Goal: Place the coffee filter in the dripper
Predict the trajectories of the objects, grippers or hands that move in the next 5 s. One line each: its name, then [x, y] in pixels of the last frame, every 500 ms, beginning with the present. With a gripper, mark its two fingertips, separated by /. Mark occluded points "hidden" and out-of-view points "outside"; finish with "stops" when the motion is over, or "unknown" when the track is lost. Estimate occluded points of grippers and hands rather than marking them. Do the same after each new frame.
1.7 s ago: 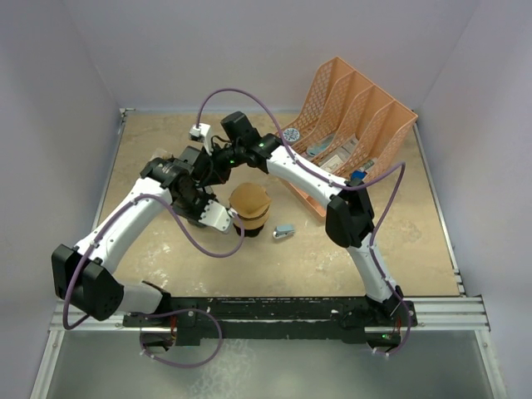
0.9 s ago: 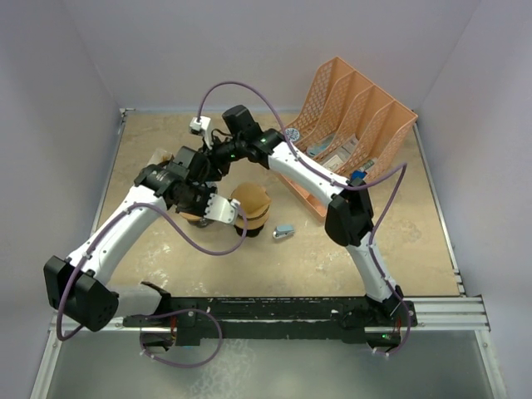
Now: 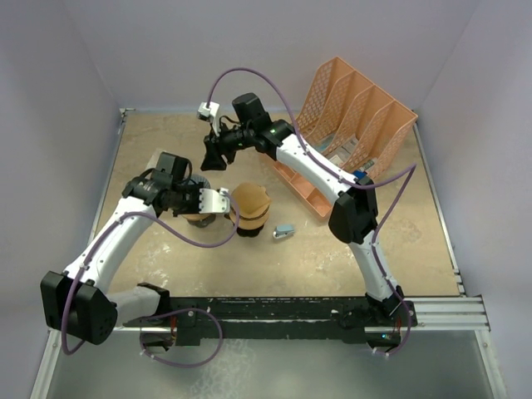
robot's left gripper: [196, 203]/[196, 205] [197, 206]/[197, 208] [198, 208]/[198, 209] [198, 209]/[198, 210] [199, 209]/[199, 210] [199, 210]/[199, 212] [198, 211]/[199, 212] [199, 210]/[199, 212] [199, 210]/[199, 212] [199, 212]/[201, 218] [199, 205]/[202, 213]
robot's right gripper: [201, 169]/[205, 158] [200, 176]/[204, 165] [198, 189]/[202, 179] [197, 190]/[199, 186] [197, 187]/[198, 185] [195, 186]/[196, 184] [195, 185]/[196, 183] [195, 184]/[196, 182] [195, 185]/[196, 182] [193, 188]/[196, 180] [194, 182]/[197, 173]

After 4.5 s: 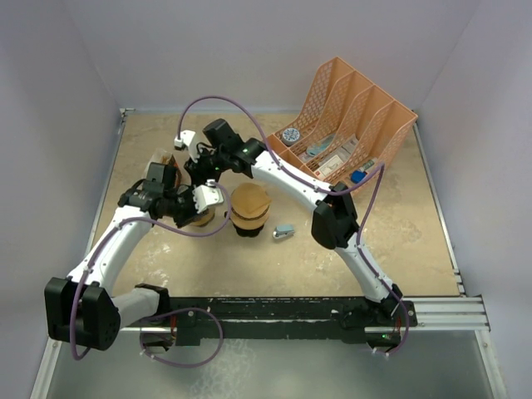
white paper coffee filter: [154, 164] hidden hidden hidden [151, 174] stops
robot's left gripper: [199, 212]/[201, 219] [199, 204]/[202, 212] [197, 186]/[204, 199] [167, 154]/[182, 163] [140, 155]/[157, 159] [147, 160]/[157, 161] [153, 155]/[161, 156] [155, 155]/[162, 157] [159, 154]/[165, 156] [158, 155]/[165, 157] [160, 160]/[165, 161]
robot's right gripper: [193, 188]/[196, 180] [194, 181]/[198, 172] [209, 155]/[214, 144] [258, 115]/[265, 104] [312, 123]/[322, 113] [321, 142]/[330, 131] [322, 147]/[329, 134] stops

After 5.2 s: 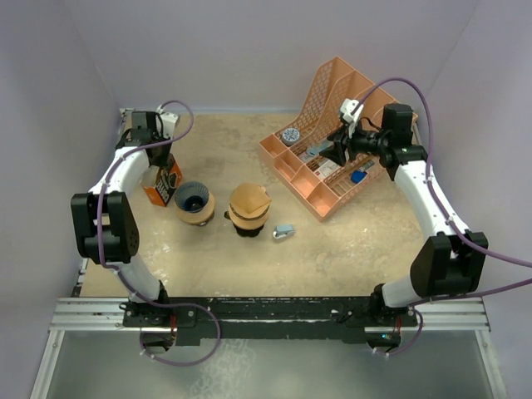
white paper coffee filter: [150, 175] [149, 175] [146, 178] [144, 182] stops
robot's left gripper: [162, 160]/[163, 161] [160, 160]/[161, 160] [152, 161]/[153, 161] [146, 167]/[151, 168] [147, 162]/[154, 164] [150, 163]/[154, 164] [153, 165]/[155, 166] [154, 165]/[155, 165] [143, 153]/[144, 153] [140, 153]/[142, 154] [143, 159]/[144, 159]

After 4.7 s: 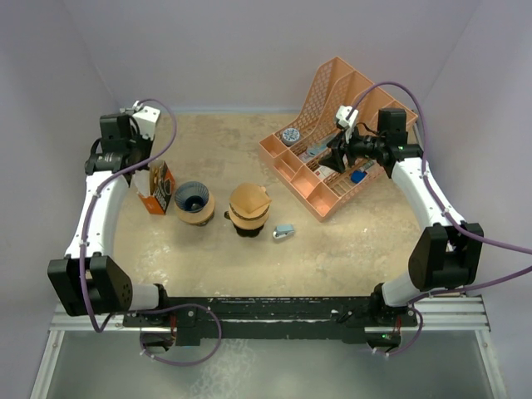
white paper coffee filter: [142, 182] [143, 182] [144, 182] [142, 180] [140, 179] [138, 177] [137, 175] [149, 174] [165, 172] [182, 171] [199, 170]
robot's left gripper: [142, 157]/[143, 157] [140, 158]/[143, 160] [134, 159]/[141, 162] [125, 152]/[136, 156] [111, 154]/[127, 157] [118, 172]/[134, 171] [131, 169]/[133, 169] [128, 157]/[129, 157] [167, 138]/[168, 139] [222, 144]/[223, 145] [253, 160]/[253, 161]
robot's right gripper: [319, 161]/[326, 145] [319, 161]/[326, 145] [318, 163]/[326, 147] [318, 163]/[325, 147] [318, 163]/[325, 147] [317, 166]/[324, 150] [317, 167]/[324, 151] [312, 159]/[318, 143] [280, 148]/[284, 127] [268, 153]/[267, 130] [271, 177]/[268, 158]

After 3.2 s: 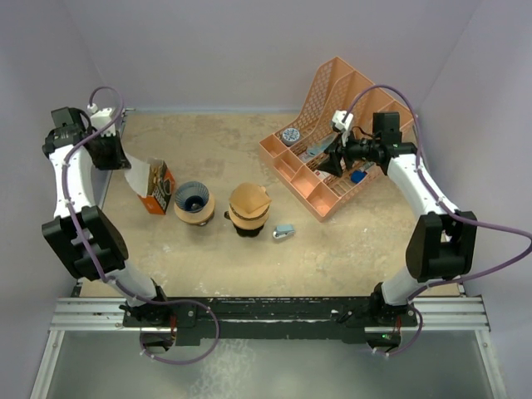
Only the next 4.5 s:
white paper coffee filter: [137, 175] [154, 173] [171, 172] [188, 171] [204, 170] [221, 168] [238, 167] [255, 166] [272, 165] [282, 164]
robot's left gripper: [130, 165]/[131, 165] [137, 150]/[138, 150] [182, 136]/[183, 137] [234, 149]/[234, 150] [257, 163]/[257, 164] [260, 164]/[260, 166] [246, 158]/[251, 179] [239, 157]/[247, 182] [252, 154]/[259, 178] [258, 153]/[265, 176]
robot's right gripper: [317, 167]/[323, 152] [302, 155]/[308, 137] [275, 144]/[278, 122] [270, 164]/[268, 139] [270, 176]/[268, 163] [267, 173]/[266, 172] [278, 168]/[278, 168] [294, 163]/[293, 162] [292, 163]/[292, 162] [290, 166]/[290, 165]

